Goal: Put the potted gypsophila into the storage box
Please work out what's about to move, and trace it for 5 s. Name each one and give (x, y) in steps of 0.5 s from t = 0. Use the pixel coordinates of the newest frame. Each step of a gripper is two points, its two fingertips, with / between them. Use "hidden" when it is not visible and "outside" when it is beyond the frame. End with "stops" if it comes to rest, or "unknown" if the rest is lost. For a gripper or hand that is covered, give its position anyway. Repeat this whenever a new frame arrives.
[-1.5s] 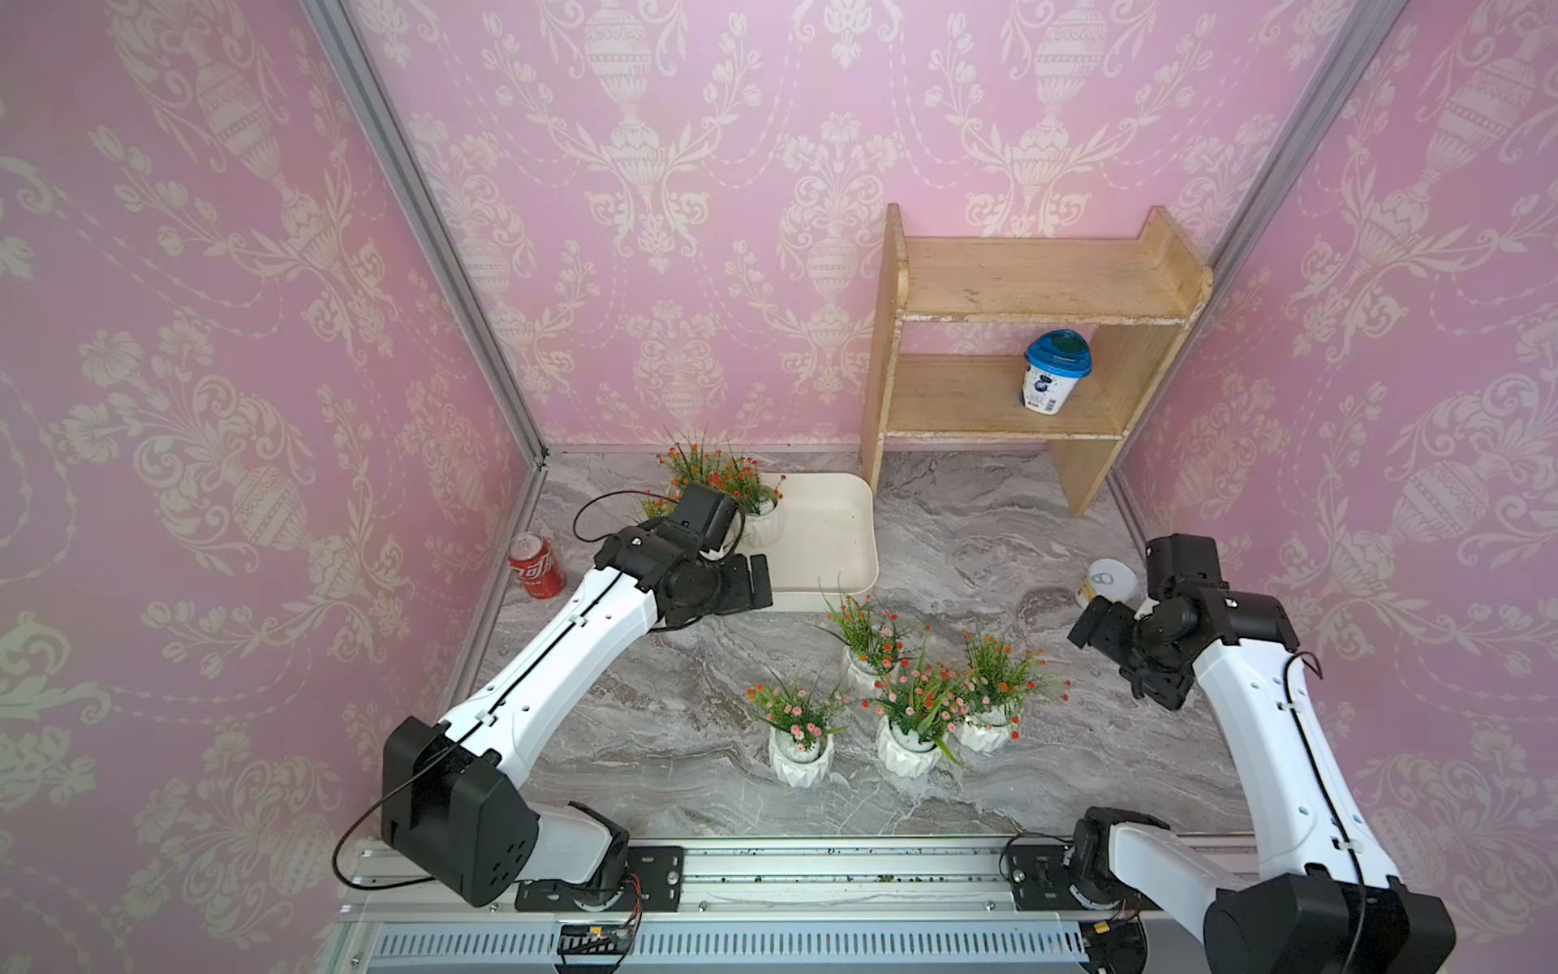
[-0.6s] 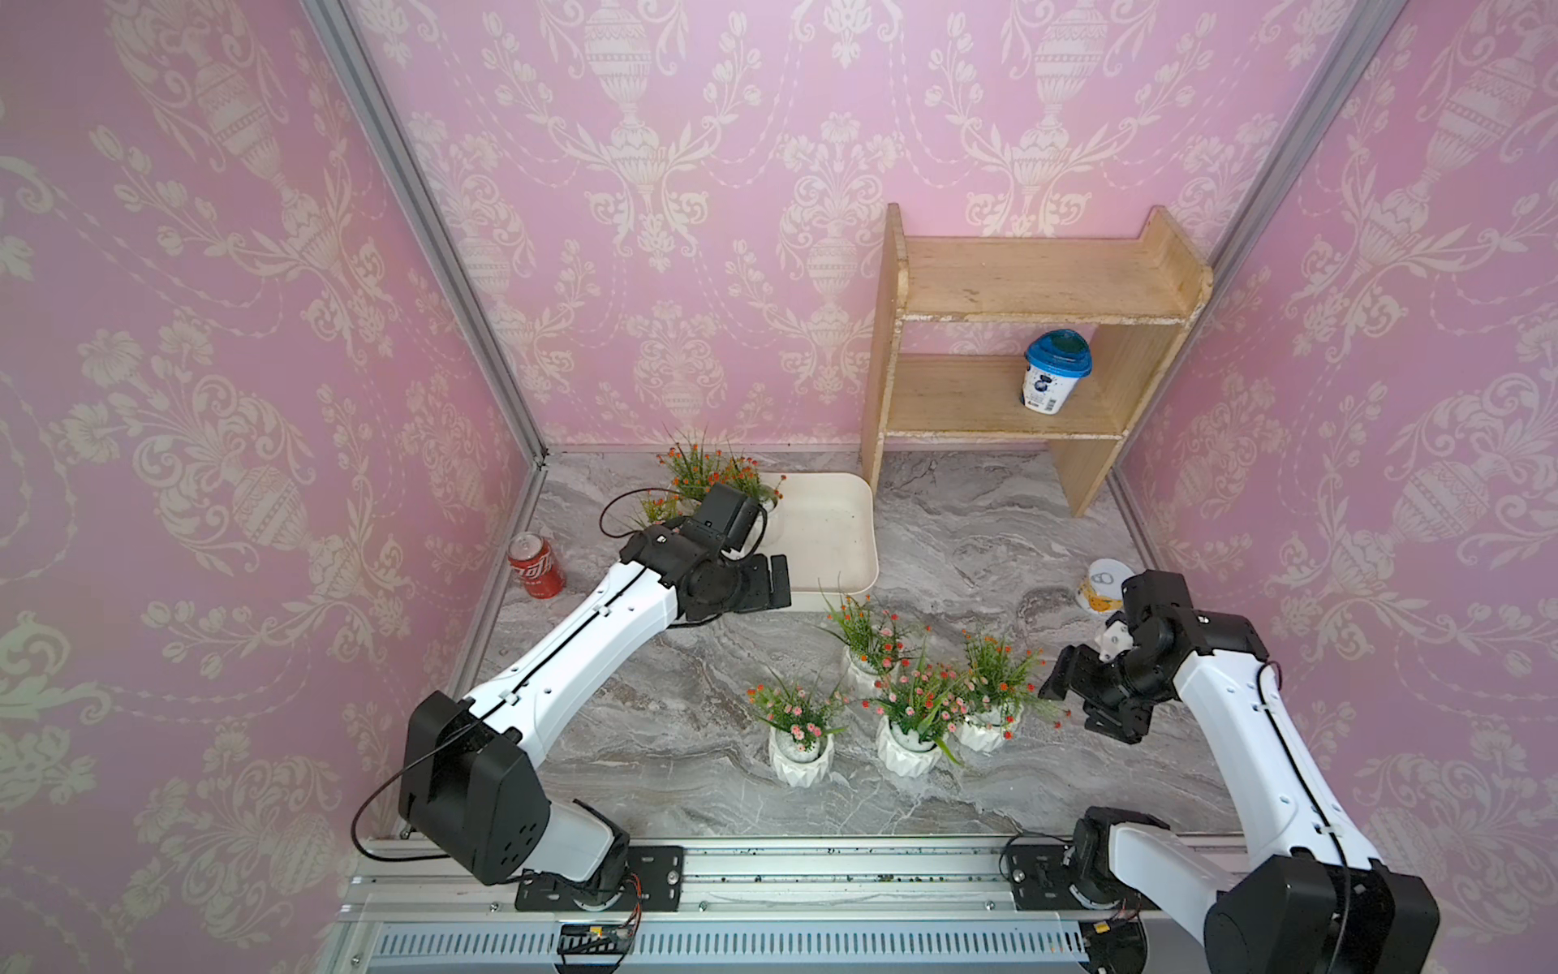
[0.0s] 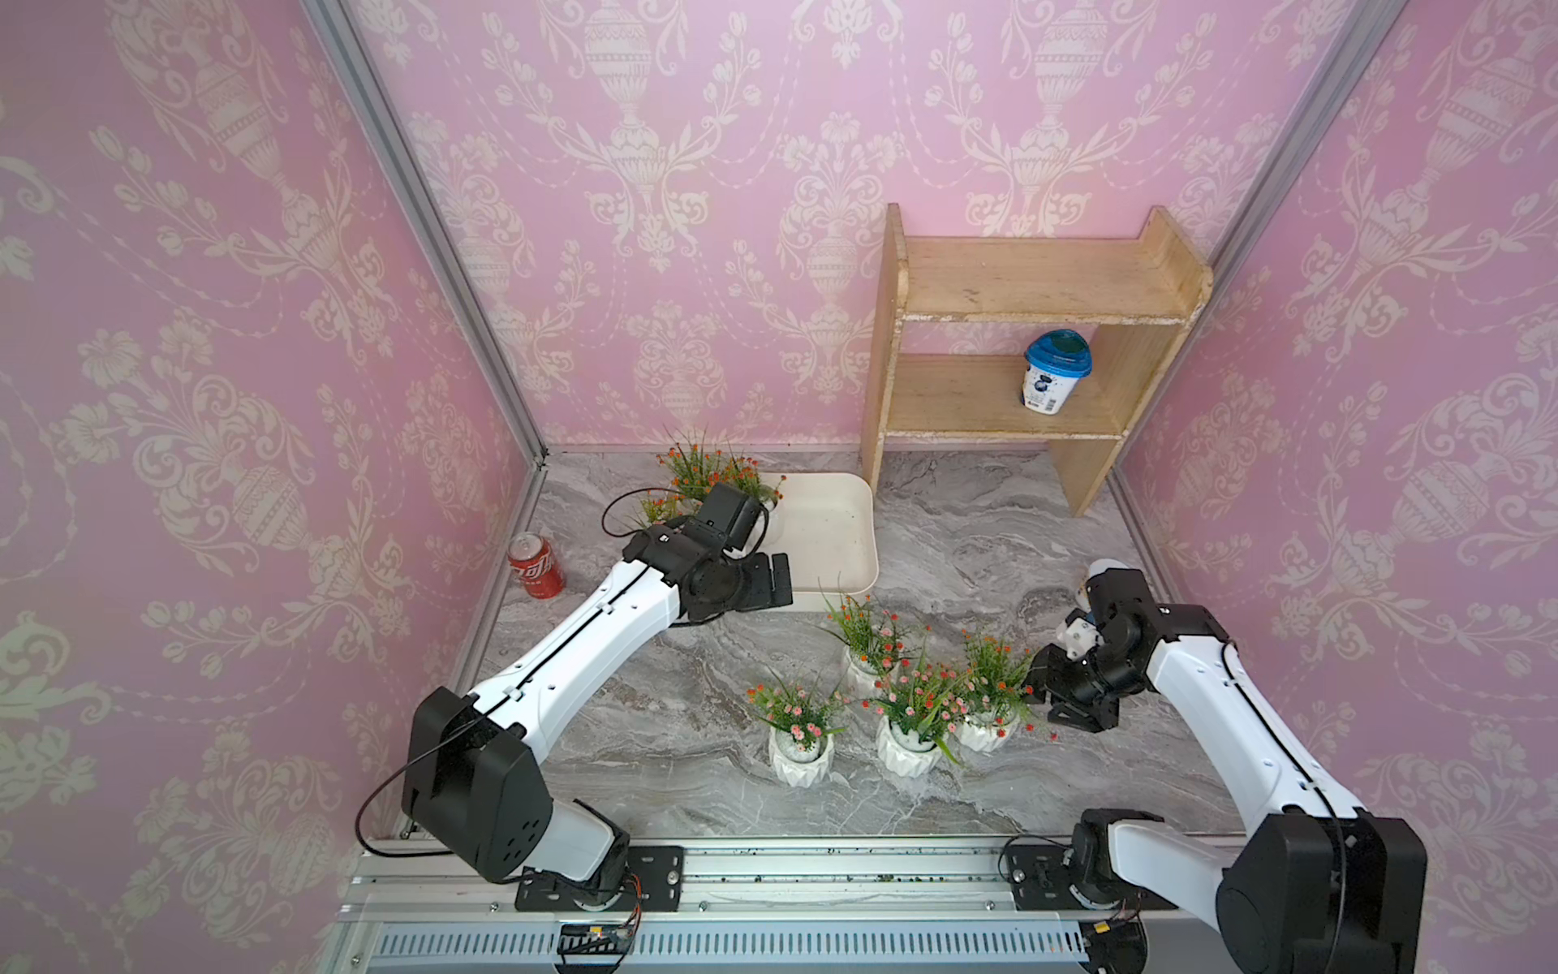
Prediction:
gypsophila in white pot: (988, 696) (989, 694) (990, 691) (996, 685) (1001, 659) (976, 577) (869, 489) (833, 486) (820, 489) stops
left gripper: (791, 599)/(786, 558) (791, 599)/(786, 559) (791, 599)/(786, 560) (791, 599)/(786, 560) (778, 594)/(772, 554) (732, 578)/(722, 536) (703, 583)/(691, 543) (684, 589)/(672, 548) stops
right gripper: (1025, 696)/(1037, 655) (1021, 692)/(1029, 661) (1017, 687)/(1022, 667) (1018, 681)/(1020, 668) (1021, 657)/(1023, 645) (994, 581)/(996, 569) (887, 494)/(887, 482) (846, 491)/(846, 479) (828, 498)/(828, 486) (821, 503)/(821, 491) (818, 510)/(818, 498)

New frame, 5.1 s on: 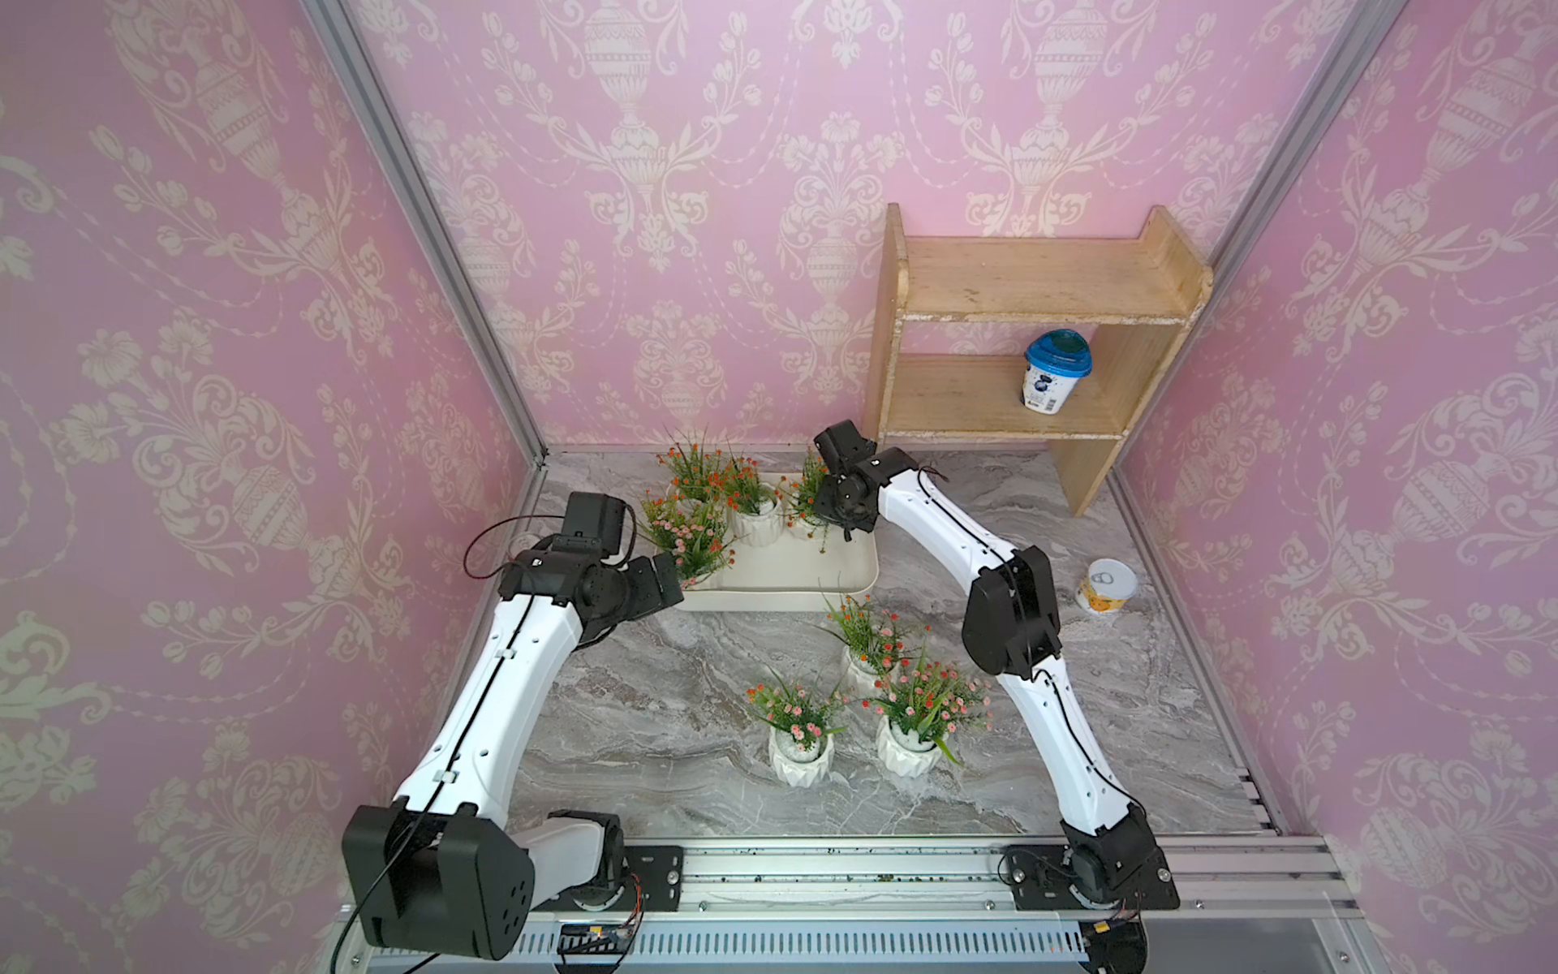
left gripper: (682, 597)/(672, 558) (682, 597)/(672, 558) (682, 597)/(672, 558) (680, 600)/(669, 559) (677, 606)/(665, 562) (674, 654)/(659, 613) (736, 747)/(727, 703) (784, 733)/(777, 694) (789, 736)/(781, 702) (787, 742)/(779, 712) (790, 743)/(783, 722)
right gripper: (818, 511)/(818, 499) (813, 513)/(815, 490) (811, 514)/(814, 482) (822, 503)/(827, 468) (840, 485)/(847, 448) (904, 507)/(914, 465) (948, 578)/(958, 536) (957, 587)/(969, 546) stops

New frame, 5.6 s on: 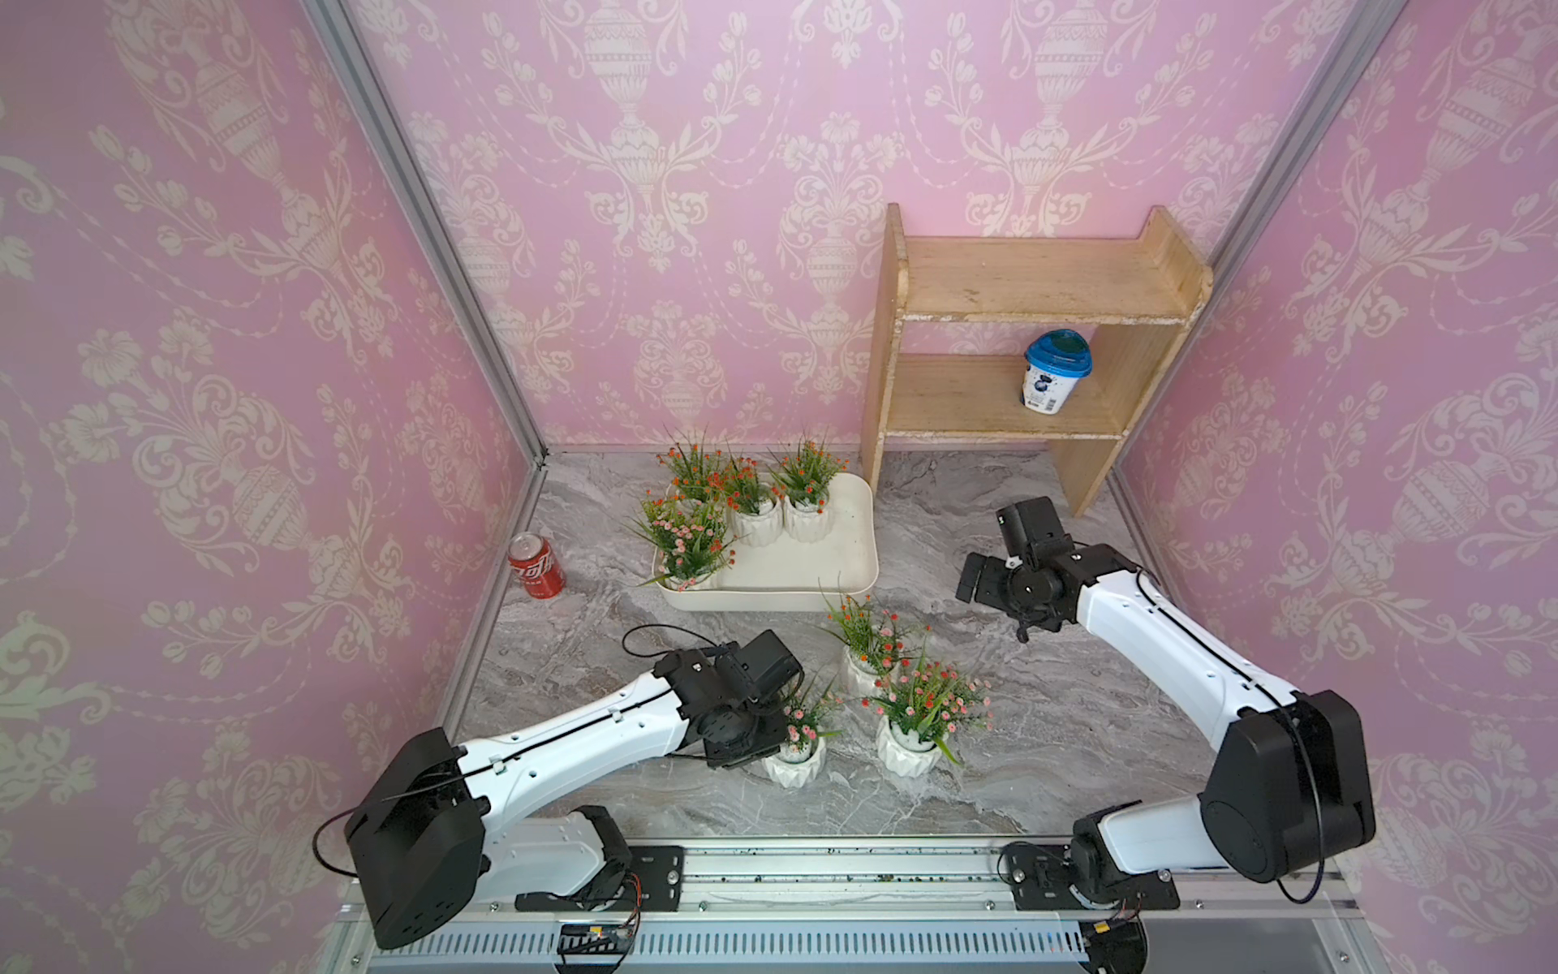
pink gypsophila in white pot: (794, 740) (773, 721) (756, 685) (754, 589) (756, 536) (755, 536) (755, 548) stops
left gripper: (786, 743)/(784, 730) (767, 726)/(765, 714) (750, 693)/(748, 681) (749, 601)/(746, 588) (755, 549)/(752, 537) (755, 545)/(752, 533) (755, 555)/(752, 543) (755, 562)/(752, 550) (755, 562)/(754, 538) (753, 562)/(755, 528) (756, 541)/(755, 499)

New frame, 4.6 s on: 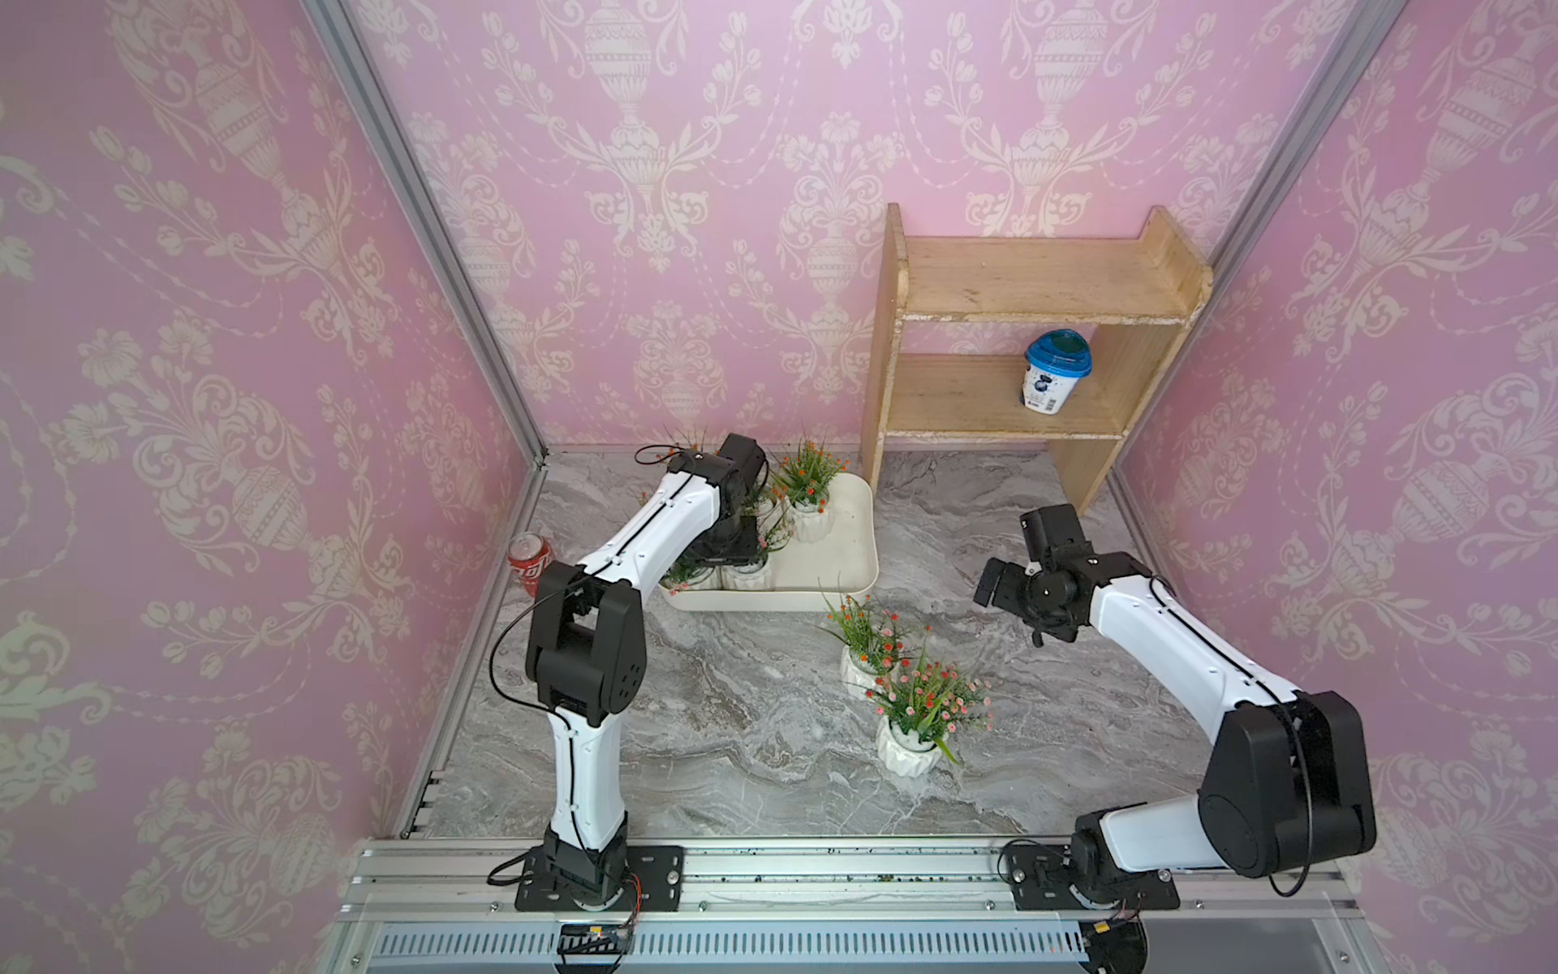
left gripper: (752, 562)/(755, 526) (757, 536)/(755, 492) (708, 558)/(699, 514) (704, 572)/(695, 530) (704, 577)/(694, 537) stops
right gripper: (976, 599)/(988, 560) (966, 601)/(979, 560) (952, 618)/(964, 577) (928, 645)/(938, 603) (909, 652)/(919, 611) (898, 657)/(906, 616) (896, 657)/(900, 619) (893, 656)/(894, 620) (891, 655)/(888, 622) stops

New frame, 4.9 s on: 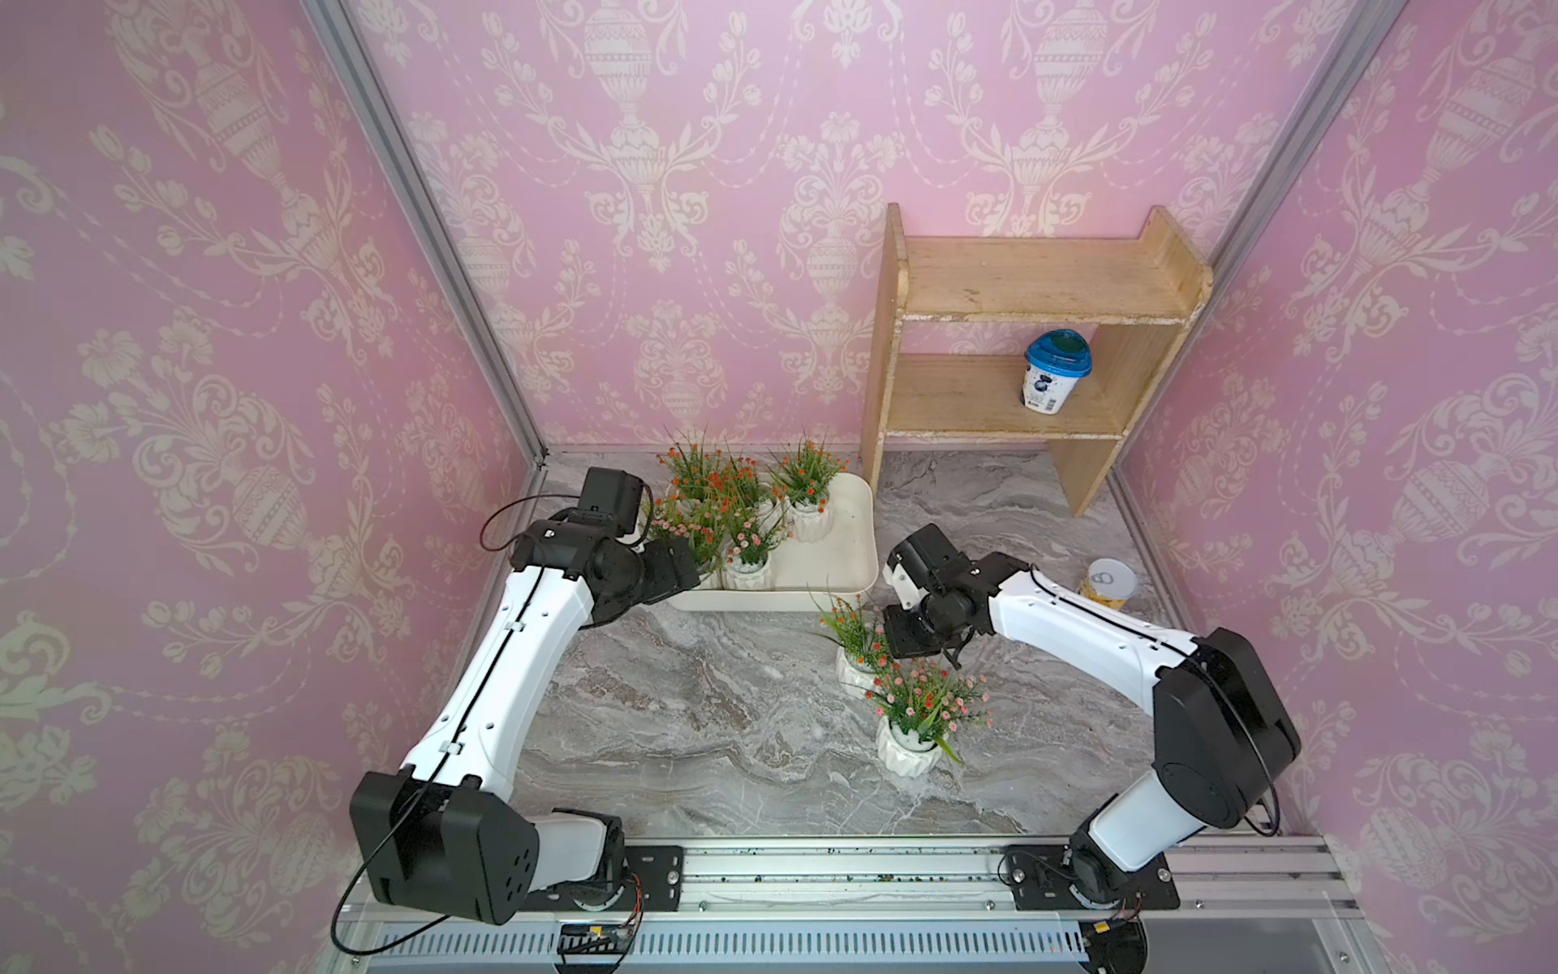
gypsophila in white pot: (859, 650) (854, 641) (848, 632) (836, 604) (823, 562) (814, 532) (806, 542) (796, 551) stops
right gripper: (886, 650)/(884, 636) (883, 641)/(880, 627) (880, 632)/(877, 618) (866, 603)/(864, 588) (851, 562)/(849, 547) (838, 534)/(837, 519) (828, 543)/(828, 528) (818, 554)/(818, 539) (816, 560)/(816, 543) (819, 557)/(817, 528) (834, 543)/(833, 503)

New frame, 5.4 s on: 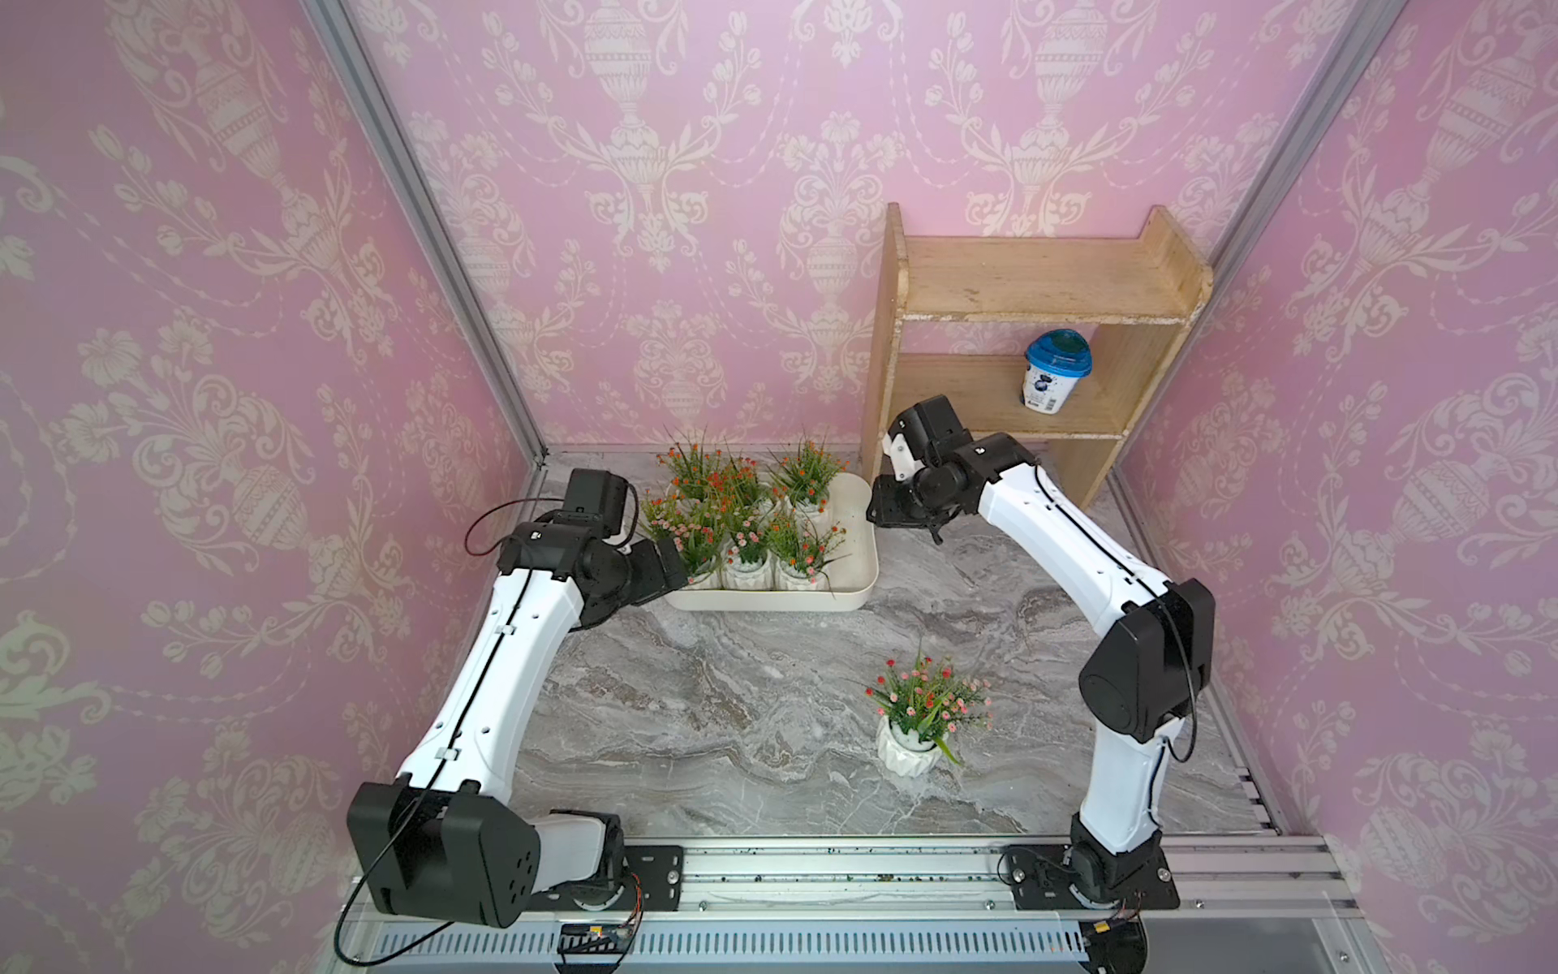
left gripper: (684, 580)/(672, 538) (750, 601)/(743, 558) (793, 629)/(791, 584) (811, 640)/(811, 594) (811, 640)/(811, 594) (811, 640)/(811, 594) (808, 639)/(807, 593) (798, 636)/(797, 590) (788, 635)/(786, 588) (779, 640)/(777, 593) (777, 643)/(774, 594)
right gripper: (869, 521)/(874, 480) (949, 570)/(957, 524) (984, 667)/(995, 621) (974, 719)/(984, 673) (955, 723)/(962, 675) (945, 724)/(952, 678) (943, 724)/(952, 680) (958, 720)/(973, 676) (972, 722)/(991, 678) (959, 747)/(979, 700) (937, 760)/(957, 713)

